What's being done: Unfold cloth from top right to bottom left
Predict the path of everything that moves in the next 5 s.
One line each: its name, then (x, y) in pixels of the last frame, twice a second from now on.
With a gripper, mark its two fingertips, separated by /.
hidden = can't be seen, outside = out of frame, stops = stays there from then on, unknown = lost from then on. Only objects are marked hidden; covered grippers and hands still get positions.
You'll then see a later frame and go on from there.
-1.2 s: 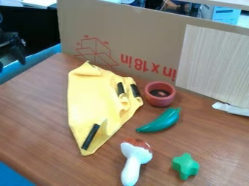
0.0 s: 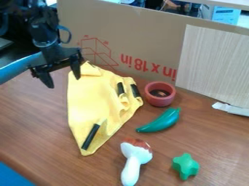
yellow cloth with black tape: (99, 105) (99, 105) (99, 105) (99, 105) (99, 105) (99, 105) (100, 105) (101, 106) (92, 104) (80, 100) (71, 99)
black robot gripper: (52, 88)/(78, 79) (76, 83)/(102, 76) (93, 86)/(118, 80) (102, 90)/(124, 85) (108, 94)/(128, 90) (112, 95)/(130, 92) (107, 87)/(120, 84) (102, 79)/(110, 77) (69, 77)/(77, 75) (29, 76)/(37, 74) (5, 75)/(14, 73)

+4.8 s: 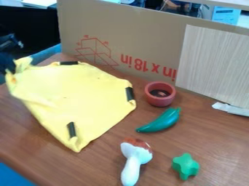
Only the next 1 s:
yellow cloth with black tape: (73, 99) (67, 100) (61, 101)

